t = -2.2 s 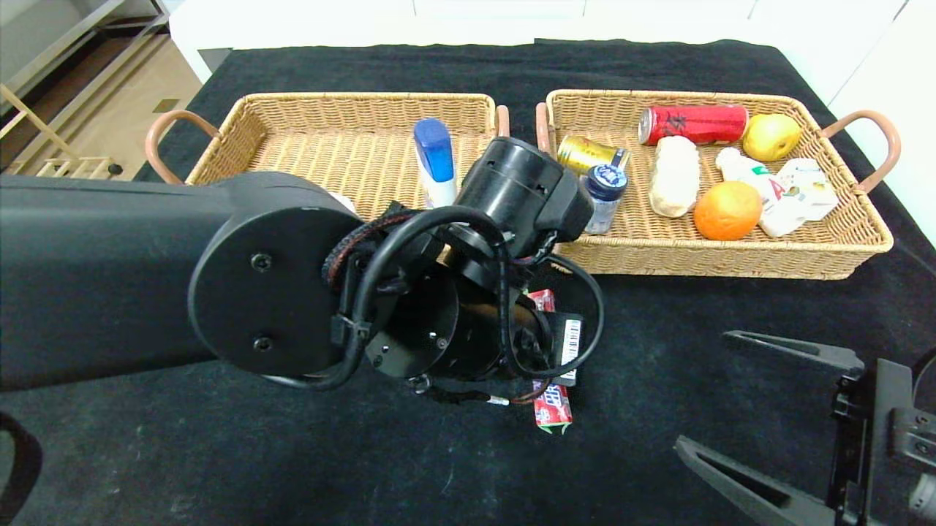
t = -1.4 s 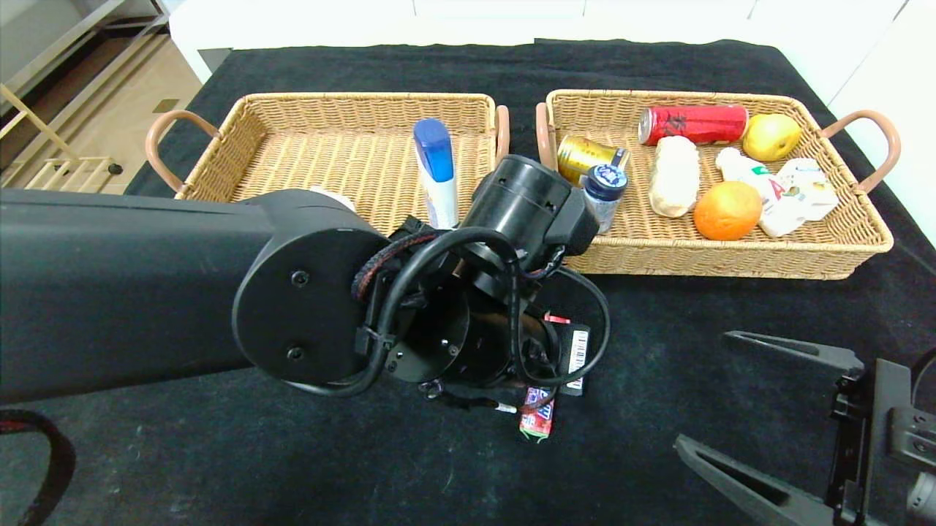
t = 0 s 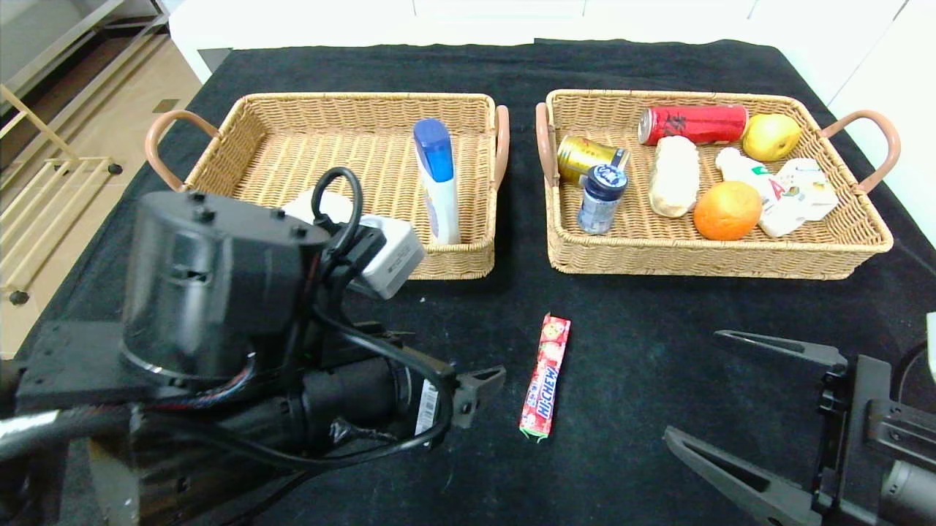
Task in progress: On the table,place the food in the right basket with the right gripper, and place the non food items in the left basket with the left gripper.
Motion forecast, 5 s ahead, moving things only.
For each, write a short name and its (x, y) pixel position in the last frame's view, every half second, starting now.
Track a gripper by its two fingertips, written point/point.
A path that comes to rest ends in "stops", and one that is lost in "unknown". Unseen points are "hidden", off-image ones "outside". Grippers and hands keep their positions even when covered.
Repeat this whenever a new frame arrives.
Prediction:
robot's left gripper: (414, 338)/(498, 372) (351, 346)/(430, 397) (326, 378)/(398, 429) (298, 371)/(367, 418) (304, 379)/(372, 428) (311, 384)/(378, 434) (312, 387)/(378, 434) (312, 383)/(378, 428) (303, 372)/(368, 411) (286, 362)/(348, 402) (283, 363)/(346, 401)
robot's right gripper: (675, 431)/(722, 339) (661, 436)/(708, 347) (650, 444)/(695, 355) (636, 418)/(690, 349) (608, 394)/(682, 351) (598, 356)/(687, 335) (571, 349)/(670, 343) (526, 367)/(623, 366) (512, 364)/(606, 366) (509, 372)/(599, 374) (522, 380)/(577, 380)

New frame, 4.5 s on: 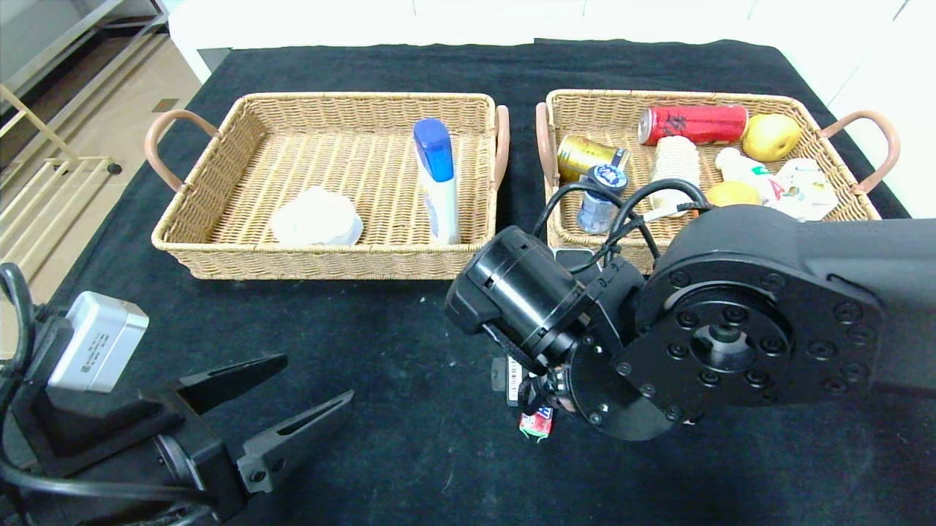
Hi-Chew candy pack: (546, 377) (547, 377) (548, 378) (553, 375) (579, 357) (604, 339) (651, 297) (702, 241) (696, 209) (690, 178) (666, 173)
robot's right gripper: (509, 372)/(599, 373) (520, 379)/(579, 380) (539, 387)/(555, 387) (540, 388)/(556, 388) (547, 377)/(564, 377) (572, 352)/(590, 352) (639, 304)/(658, 304) (696, 245)/(715, 246) (702, 188)/(720, 189) (682, 165)/(698, 167) (660, 166)/(699, 171)

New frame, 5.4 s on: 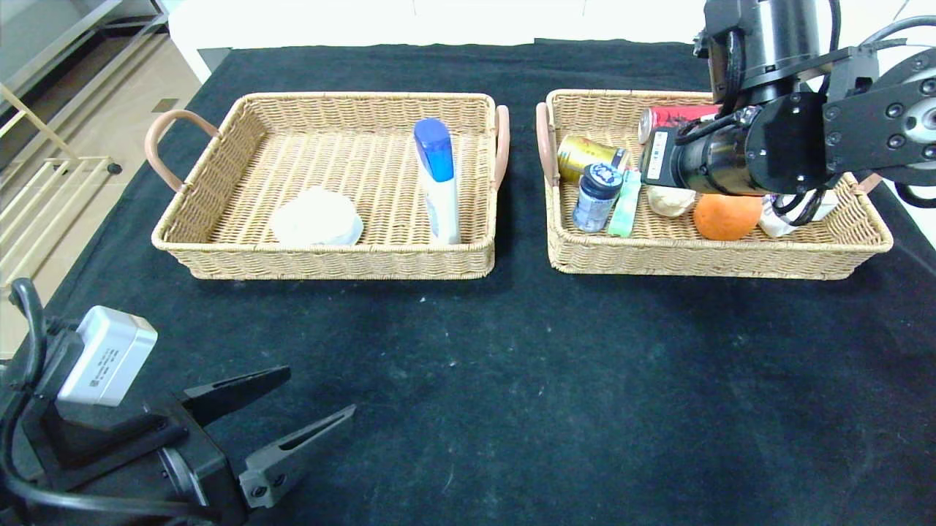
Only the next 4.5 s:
robot's left gripper: (289, 375)/(350, 416) (287, 371)/(348, 413) (263, 350)/(330, 386) (186, 396)/(264, 434) outside/(79, 492) outside outside outside outside outside
robot's right gripper: (647, 163)/(711, 171) (648, 170)/(728, 178) (679, 232)/(773, 233) (820, 291)/(924, 279) outside outside outside outside outside outside

